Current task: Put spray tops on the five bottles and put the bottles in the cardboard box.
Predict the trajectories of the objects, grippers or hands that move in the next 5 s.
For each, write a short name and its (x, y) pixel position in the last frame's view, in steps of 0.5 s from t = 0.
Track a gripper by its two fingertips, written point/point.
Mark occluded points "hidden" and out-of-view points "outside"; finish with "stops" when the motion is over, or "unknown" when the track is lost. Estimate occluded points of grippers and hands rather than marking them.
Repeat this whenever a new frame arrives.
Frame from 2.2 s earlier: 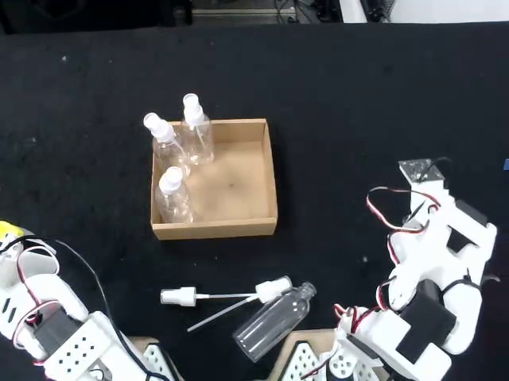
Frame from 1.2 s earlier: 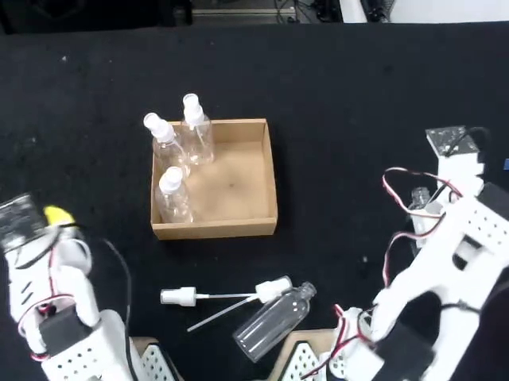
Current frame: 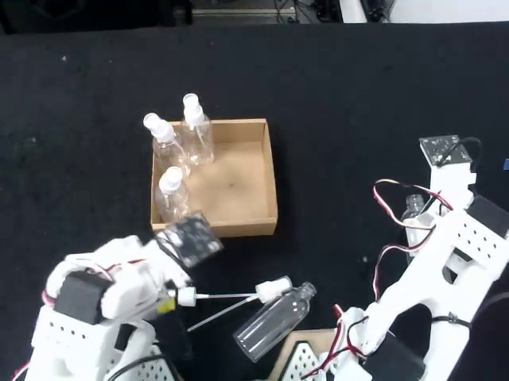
clear plastic bottle: (416, 232) (445, 253) (449, 256) (448, 258) (448, 259) (448, 259) (447, 259) (442, 258) (414, 243) (356, 214) (338, 213)
white spray top with tube: (203, 296) (203, 296) (203, 296) (203, 296) (207, 292) (213, 288) (204, 273) (153, 199) (96, 164) (51, 192) (74, 225)
left gripper: (165, 278)/(174, 302) (182, 283)/(193, 313) (184, 282)/(194, 314) (184, 283)/(195, 313) (183, 286)/(191, 310) (179, 287)/(184, 306) (167, 274)/(172, 291) (123, 218)/(134, 230) (76, 192)/(91, 201) (39, 213)/(55, 220) (49, 225)/(68, 234)
right gripper: (402, 224)/(434, 226) (430, 243)/(464, 245) (434, 247)/(468, 249) (433, 249)/(466, 251) (433, 249)/(466, 252) (433, 249)/(466, 252) (432, 249)/(465, 251) (427, 247)/(461, 250) (398, 230)/(433, 233) (339, 198)/(375, 201) (323, 198)/(356, 201)

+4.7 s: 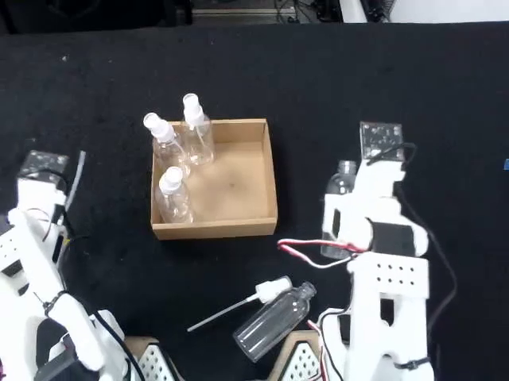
white spray top with tube: (66, 208) (79, 236) (84, 248) (83, 250) (82, 260) (79, 268) (76, 275) (57, 274) hidden hidden hidden
left gripper: (49, 224)/(66, 232) (49, 225)/(70, 235) (46, 243)/(76, 264) (38, 256)/(61, 278) (20, 229)/(45, 228) (26, 231)/(51, 233) (32, 233)/(58, 238) (25, 226)/(51, 228) (19, 240)/(45, 241) (16, 247)/(42, 248) (15, 246)/(40, 245)
right gripper: (324, 196)/(359, 199) (322, 199)/(355, 203) (321, 201)/(353, 204) stops

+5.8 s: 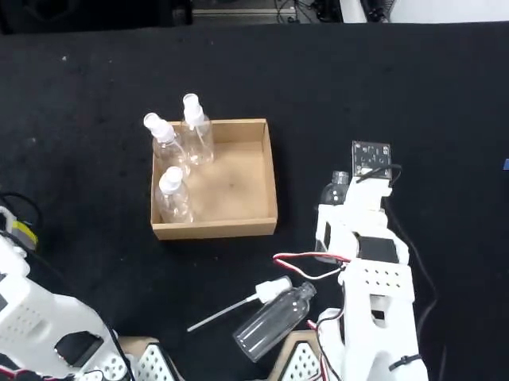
clear plastic bottle: (334, 219) (334, 219) (334, 219) (327, 199) (319, 175) (307, 153) (293, 153) (289, 165) (282, 171) stops
white spray top with tube: hidden hidden hidden hidden hidden (19, 110) (120, 60) (229, 45) (267, 42) (274, 38) (285, 62)
left gripper: (14, 244)/(37, 240) (12, 242)/(33, 240) (10, 240)/(29, 240) (7, 200)/(19, 201) (3, 151)/(9, 153) (12, 96)/(21, 98) (106, 40)/(143, 39) (215, 24)/(254, 30) (253, 19)/(291, 26) (258, 4)/(297, 11) (272, 34)/(309, 43)
right gripper: (319, 204)/(352, 207) (319, 204)/(352, 207) (319, 204)/(352, 207) (309, 185)/(347, 186) (297, 162)/(341, 160) (282, 143)/(331, 139) (266, 146)/(316, 139) (260, 160)/(310, 151) (250, 171)/(299, 158) stops

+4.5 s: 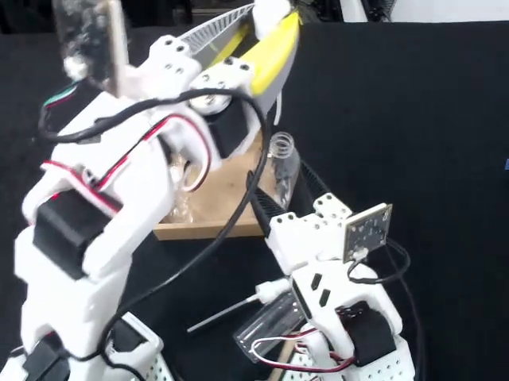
clear plastic bottle: (282, 171) (282, 171) (282, 171) (294, 173) (317, 171) (351, 162) (384, 152) (407, 150) (413, 157) (422, 163) (429, 164)
white spray top with tube: (274, 38) (285, 62) (281, 116) (295, 134) (321, 135) (357, 126) (393, 116) (418, 114) (424, 124) (433, 132) (440, 135)
left gripper: (258, 4)/(297, 11) (272, 34)/(309, 43) (268, 89)/(308, 104) (169, 89)/(212, 93) (96, 91)/(138, 84) (93, 118)/(131, 109) (91, 146)/(124, 135) (89, 162)/(120, 150) stops
right gripper: (250, 171)/(299, 158) (250, 171)/(299, 158) (250, 171)/(299, 158) (266, 166)/(316, 155) (291, 157)/(341, 150) (325, 146)/(374, 145) (359, 135)/(406, 140) (382, 132)/(428, 140) (387, 140)/(433, 148) (396, 143)/(442, 155) (404, 144)/(450, 157)

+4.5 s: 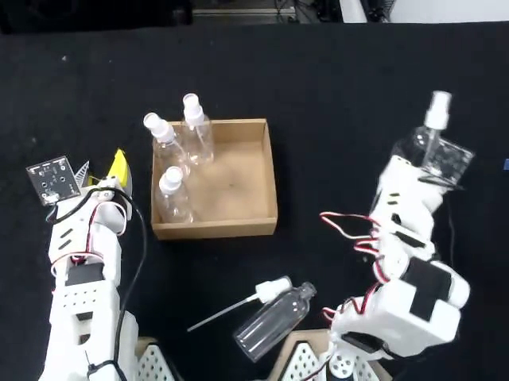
clear plastic bottle: (422, 163) (429, 164) (436, 165) (437, 167) (442, 170) (448, 167) (447, 160) (443, 153) (440, 146) hidden hidden
white spray top with tube: (433, 132) (440, 135) (448, 138) (447, 143) (455, 147) (462, 147) (463, 142) (463, 135) (463, 128) hidden hidden
right gripper: (396, 143)/(442, 155) (404, 144)/(450, 157) (413, 146)/(457, 158) (414, 150)/(457, 161) (420, 151)/(464, 166) (423, 152)/(481, 180) (426, 145)/(480, 176) (428, 137)/(473, 168) (431, 129)/(467, 160) (429, 129)/(461, 158) (427, 131)/(456, 158)

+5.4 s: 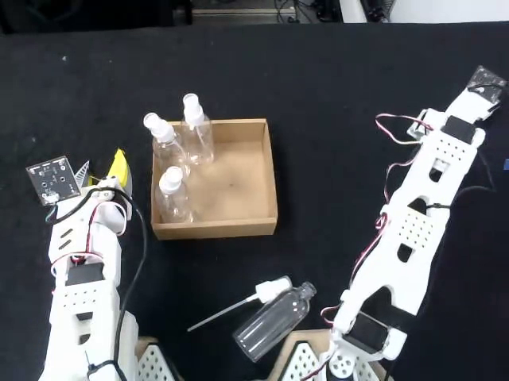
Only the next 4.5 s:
clear plastic bottle: hidden (440, 145) (446, 148) (453, 144) (470, 129) (481, 114) (495, 100) (489, 95) (454, 109) (406, 159)
right gripper: (425, 132)/(453, 159) (431, 131)/(456, 157) (438, 133)/(462, 157) (446, 128)/(469, 152) (462, 112)/(485, 137) (473, 96)/(499, 121) (485, 81)/(507, 106) (478, 73)/(507, 99) (436, 90)/(479, 110) (383, 148)/(426, 158)

